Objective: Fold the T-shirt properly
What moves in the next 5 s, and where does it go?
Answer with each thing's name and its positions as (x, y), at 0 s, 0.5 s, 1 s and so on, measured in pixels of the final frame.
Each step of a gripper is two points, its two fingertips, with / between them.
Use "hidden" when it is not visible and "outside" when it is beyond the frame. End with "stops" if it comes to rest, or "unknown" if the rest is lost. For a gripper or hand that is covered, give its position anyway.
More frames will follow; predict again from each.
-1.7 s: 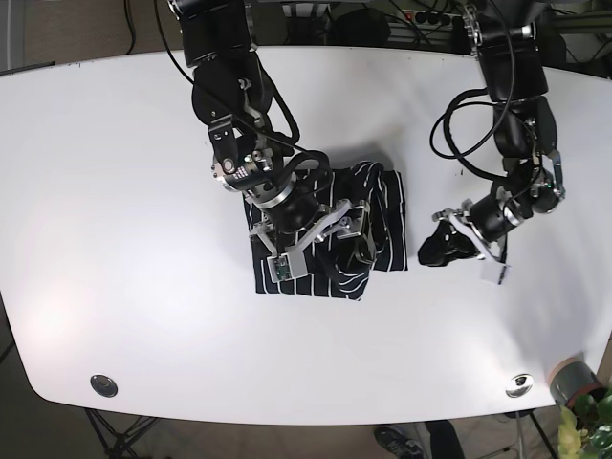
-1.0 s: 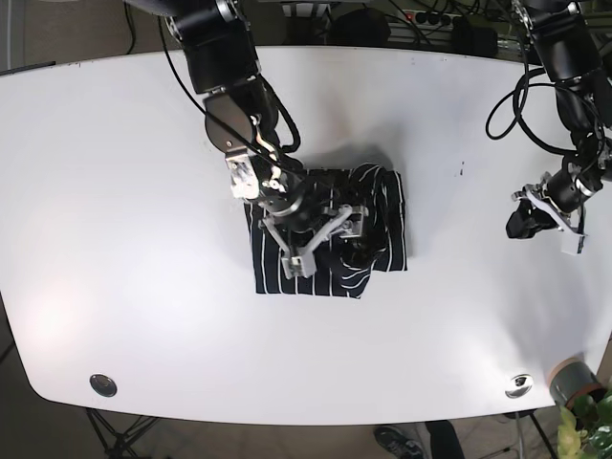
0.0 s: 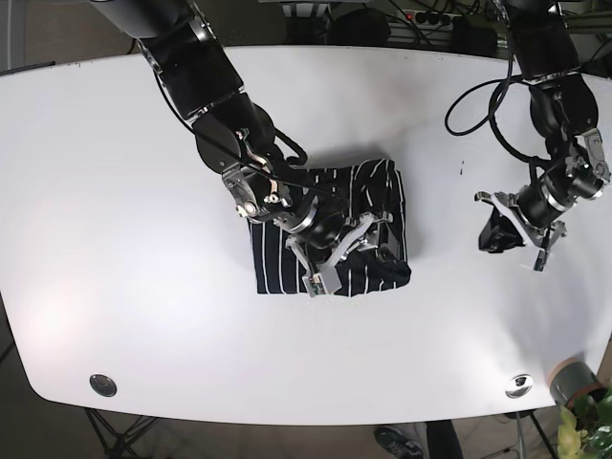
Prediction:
black and white striped T-shirt: (326, 229) (326, 229) (329, 228) (333, 226) (337, 224) (337, 225) (339, 224) (345, 228) (347, 227) (355, 225) (365, 223)
robot's left gripper: (493, 252)/(487, 251) (496, 254)/(491, 252) (500, 255)/(495, 253) (469, 252)/(464, 249) (401, 236)/(396, 233) (381, 220)/(376, 216) (410, 211)/(405, 208) (416, 253)/(411, 249) (387, 273)/(382, 269) (389, 308)/(384, 304) (403, 314)/(377, 295)
robot's right gripper: (394, 253)/(360, 259) (367, 208)/(338, 214) (406, 179)/(377, 189) (374, 236)/(342, 245) (286, 278)/(273, 279) (269, 271)/(258, 271) (260, 267)/(249, 267) (263, 247)/(252, 247) (278, 209)/(267, 210) (309, 175)/(298, 177) (313, 182)/(301, 186)

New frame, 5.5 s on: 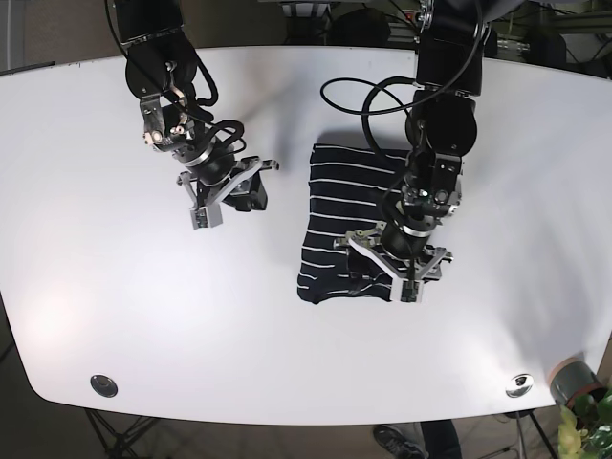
black and white striped T-shirt: (365, 223) (372, 221) (414, 223) (525, 203) (591, 175) (592, 178) (593, 182) (594, 182) (595, 182) (595, 182) (596, 195)
camouflage T-shirt: hidden hidden hidden hidden hidden hidden (320, 312) (315, 290) (312, 277) stops
robot's left gripper: (400, 296)/(360, 291) (391, 252)/(354, 246) (431, 234)/(396, 228) (546, 215)/(515, 207) outside/(594, 179) outside/(592, 217) (577, 238)/(548, 229) (552, 236)/(519, 231) (535, 220)/(501, 216) (546, 199)/(515, 198) (590, 178)/(561, 183)
robot's right gripper: (262, 207)/(250, 208) (246, 217)/(235, 216) (247, 217)/(236, 216) (248, 217)/(237, 216) (249, 218)/(238, 218) (248, 221)/(236, 221) (242, 225)/(229, 227) (248, 197)/(234, 199) (246, 199)/(233, 201) (248, 223)/(234, 226) (300, 242)/(272, 252)

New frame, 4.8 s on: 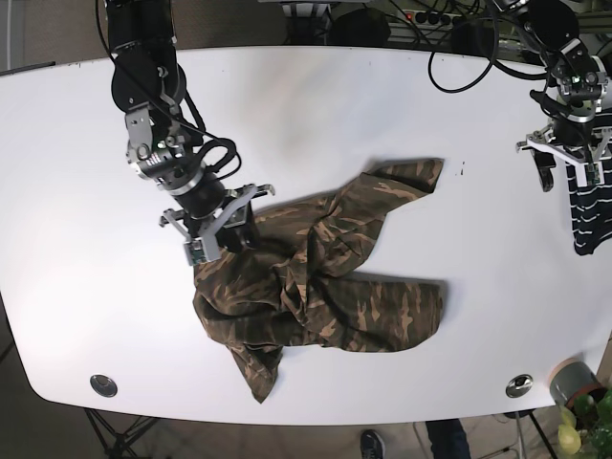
black and white striped T-shirt: (595, 182) (597, 215) (600, 249) hidden hidden hidden hidden hidden hidden hidden hidden
camouflage T-shirt: (312, 277) (312, 277) (312, 277) (312, 278) (313, 279) (320, 287) (332, 300) (328, 334) (307, 378) (293, 384) (292, 376)
robot's left gripper: (577, 184)/(547, 187) (581, 171)/(552, 177) (573, 178)/(544, 183) (569, 178)/(539, 182) (569, 179)/(539, 183) (564, 181)/(535, 184) (564, 182)/(535, 185) (553, 185)/(523, 187) (545, 190)/(515, 193) (512, 269)/(479, 271) (419, 293)/(386, 281)
robot's right gripper: (252, 248)/(238, 251) (346, 244)/(309, 262) (367, 251)/(333, 268) (367, 245)/(334, 262) (370, 244)/(338, 259) (353, 251)/(351, 252) (376, 310)/(373, 312) (333, 424)/(330, 426) outside outside outside

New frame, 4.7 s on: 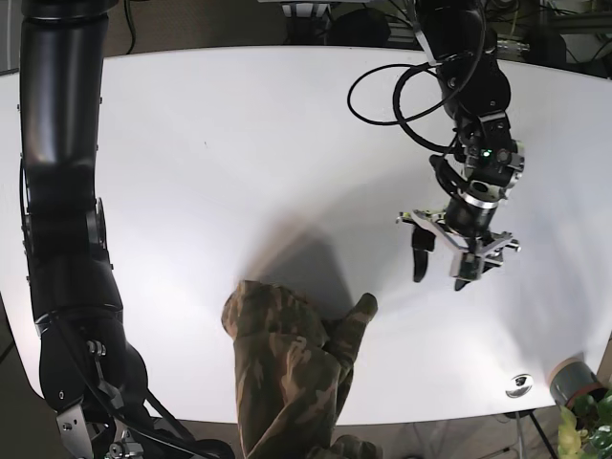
camouflage T-shirt: (292, 377) (292, 375) (286, 377) (284, 375) (283, 375) (282, 375) (281, 373) (336, 393) (359, 402) (338, 378) (337, 322)
robot's left gripper: (462, 287)/(427, 280) (418, 306)/(386, 295) (397, 331)/(367, 322) (376, 337)/(346, 332) (368, 333)/(339, 329) (361, 335)/(357, 334) (391, 361)/(390, 361) (470, 424)/(469, 424) outside (540, 389)/(538, 389) (509, 289)/(508, 289)
robot's right gripper: outside outside outside outside outside outside outside outside outside outside (161, 366)/(158, 366)

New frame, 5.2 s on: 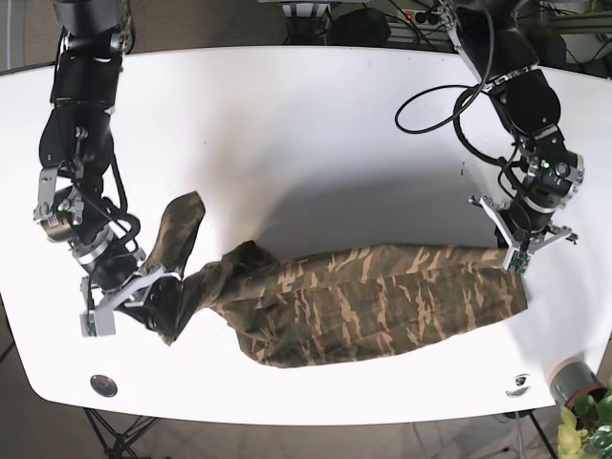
camouflage T-shirt: (344, 296) (384, 251) (406, 220) (407, 214) (408, 208) (409, 203) (409, 203) (410, 202) (408, 203) (398, 209) (388, 215)
robot's left gripper: (504, 255)/(503, 255) (542, 193)/(541, 193) (560, 165)/(558, 165) (563, 159)/(562, 159) (566, 158)/(565, 158) (563, 164)/(562, 163) (563, 163)/(562, 163) (564, 163)/(562, 163) (564, 163)/(563, 163) (570, 174)/(569, 174) (575, 188)/(574, 188)
robot's right gripper: (169, 324)/(167, 324) (207, 231)/(204, 231) (242, 175)/(240, 175) (278, 155)/(249, 158) (296, 133)/(271, 151) (280, 208)/(250, 215) (262, 288)/(235, 282) (309, 265)/(279, 264) (337, 252)/(308, 254) (320, 249)/(317, 249) (263, 290)/(260, 290)

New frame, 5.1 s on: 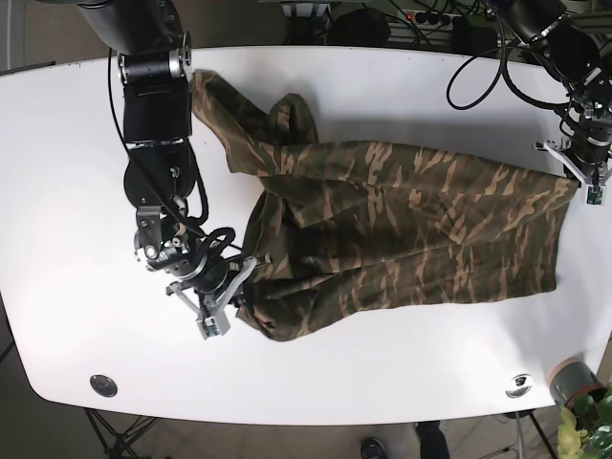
camouflage T-shirt: (386, 216) (372, 222) (376, 218) (377, 217) (378, 216) (379, 216) (379, 216) (379, 216) (378, 217) (381, 232) (374, 300)
robot's left gripper: (575, 188)/(573, 188) (567, 189)/(560, 188) (557, 175)/(523, 170) (533, 160)/(502, 146) (574, 212)/(540, 201) (608, 251)/(577, 256) (577, 248)/(554, 260) (554, 249)/(531, 260) (532, 258)/(520, 263) (550, 283)/(550, 283) (584, 345)/(584, 345)
robot's right gripper: (250, 300)/(247, 301) (240, 293)/(237, 294) (255, 280)/(252, 281) (254, 280)/(251, 281) (254, 275)/(251, 276) (259, 269)/(256, 270) (259, 268)/(256, 269) (260, 269)/(256, 270) (258, 270)/(255, 270) (262, 293)/(259, 293) (221, 374)/(218, 375)

